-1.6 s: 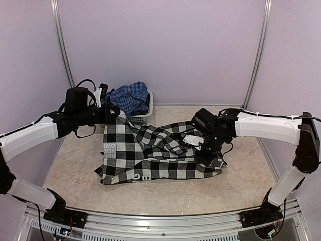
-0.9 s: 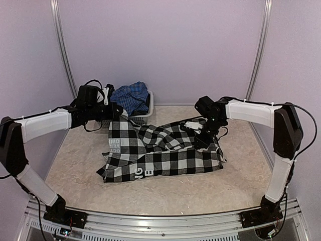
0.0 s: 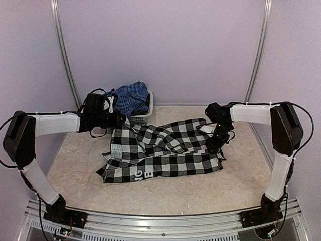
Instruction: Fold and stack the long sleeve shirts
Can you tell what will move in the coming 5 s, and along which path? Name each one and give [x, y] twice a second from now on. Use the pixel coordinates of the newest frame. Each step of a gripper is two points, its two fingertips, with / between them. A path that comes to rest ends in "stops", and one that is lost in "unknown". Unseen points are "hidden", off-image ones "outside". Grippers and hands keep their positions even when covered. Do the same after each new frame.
robot's left gripper: [124, 119]/[125, 119] [129, 114]/[129, 114] [134, 108]/[135, 108] [137, 131]/[138, 132] [148, 131]/[148, 131] [147, 135]/[147, 135] [147, 134]/[147, 134] [146, 134]/[147, 134] [146, 139]/[150, 141] [143, 144]/[155, 157] [134, 148]/[150, 158]
robot's right gripper: [210, 153]/[216, 146] [201, 136]/[212, 128] [198, 141]/[209, 134] [189, 139]/[200, 134] [166, 142]/[175, 140] [162, 140]/[168, 146] [159, 142]/[161, 149] [158, 145]/[158, 145] [177, 136]/[177, 136] [207, 149]/[207, 149] [211, 159]/[212, 159]

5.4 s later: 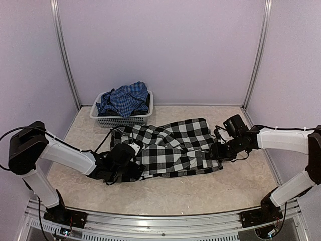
black and white checkered shirt: [164, 152] [165, 159] [167, 166] [168, 173] stops
robot's left gripper: [128, 156]/[144, 167] [129, 159]/[147, 169] [131, 178]/[150, 187] [125, 156]/[143, 162] [138, 149]/[154, 152] [137, 153]/[152, 155] [136, 153]/[151, 156] [137, 155]/[152, 158] [151, 159]/[161, 159] [160, 152]/[168, 152] [163, 148]/[168, 148]
robot's right gripper: [207, 157]/[216, 157] [201, 162]/[207, 162] [205, 177]/[213, 178] [206, 158]/[219, 158] [179, 151]/[189, 148] [171, 156]/[178, 152] [175, 156]/[175, 156] [168, 137]/[168, 137] [162, 128]/[162, 128] stops

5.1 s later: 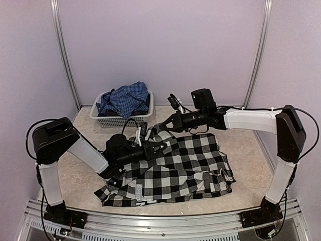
black and white checkered shirt: [169, 170] [168, 170] [167, 170] [166, 170] [166, 170] [166, 170] [166, 172] [167, 174] [169, 178] [168, 178] [164, 175]
robot's left gripper: [164, 145]/[166, 145] [151, 131]/[152, 131] [131, 131]/[131, 131] [128, 136]/[128, 136] [128, 138]/[129, 138] [128, 138]/[128, 139] [125, 139]/[125, 139] [118, 151]/[118, 151] [118, 172]/[119, 173] [114, 170]/[114, 170] [106, 148]/[106, 148]
robot's right gripper: [160, 127]/[160, 127] [179, 122]/[192, 123] [189, 125]/[201, 120] [197, 136]/[204, 125] [200, 139]/[203, 129] [201, 140]/[202, 137] [206, 140]/[206, 140] [207, 149]/[207, 149] [212, 155]/[212, 155] [212, 161]/[213, 160] [212, 164]/[213, 164]

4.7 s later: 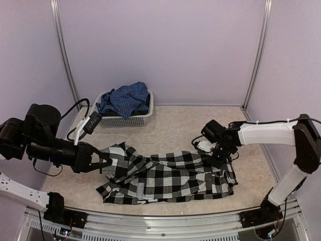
robot's left gripper: [111, 162]/[111, 162] [106, 145]/[107, 145] [115, 159]/[116, 160] [118, 166]/[118, 166] [138, 155]/[139, 155] [155, 146]/[155, 146] [164, 145]/[165, 145] [164, 148]/[165, 148] [164, 149]/[164, 149] [162, 149]/[167, 146] [142, 131]/[153, 126]
robot's right gripper: [213, 163]/[214, 162] [212, 165]/[212, 164] [209, 166]/[215, 159] [199, 156]/[208, 149] [198, 156]/[208, 149] [186, 152]/[194, 138] [174, 162]/[180, 145] [170, 160]/[174, 146] [169, 159]/[170, 154] [171, 156]/[171, 155] [190, 132]/[191, 132]

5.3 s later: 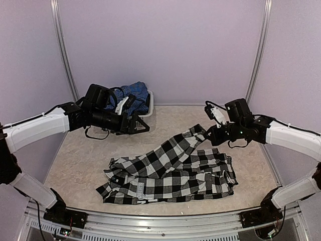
robot's left gripper: [137, 130]/[149, 129] [140, 148]/[153, 153] [143, 160]/[156, 168] [139, 157]/[153, 168] [138, 155]/[151, 167] [132, 160]/[145, 173] [127, 161]/[141, 175] [128, 161]/[142, 176] [129, 162]/[143, 176] [132, 154]/[148, 164] [121, 176]/[139, 179]
robot's right gripper: [204, 136]/[204, 135] [205, 152]/[205, 152] [208, 155]/[208, 155] [206, 151]/[206, 151] [210, 154]/[211, 154] [209, 160]/[215, 160] [198, 157]/[213, 153] [201, 164]/[217, 159] [205, 161]/[222, 156] [204, 148]/[221, 144] [204, 143]/[221, 140]

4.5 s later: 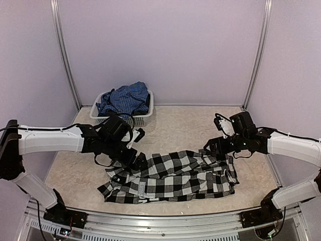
black and white checkered shirt: [171, 178] [172, 177] [181, 173] [194, 170] [198, 168] [198, 168] [198, 168] [207, 168] [216, 163] [220, 161] [220, 161]
robot's left gripper: [131, 156]/[147, 165] [121, 175]/[139, 178] [138, 159]/[154, 165] [168, 141]/[182, 150] [154, 119]/[170, 127] [126, 116]/[145, 120] [118, 119]/[138, 123] [116, 119]/[136, 123] [119, 122]/[138, 125] [125, 128]/[144, 133] [126, 129]/[145, 134]
robot's right gripper: [204, 148]/[220, 144] [205, 143]/[221, 140] [206, 143]/[223, 140] [209, 144]/[227, 141] [194, 137]/[209, 131] [164, 134]/[174, 129] [155, 145]/[163, 141] [164, 138]/[175, 136] [192, 120]/[205, 124] [202, 119]/[217, 120] [196, 168]/[212, 165]

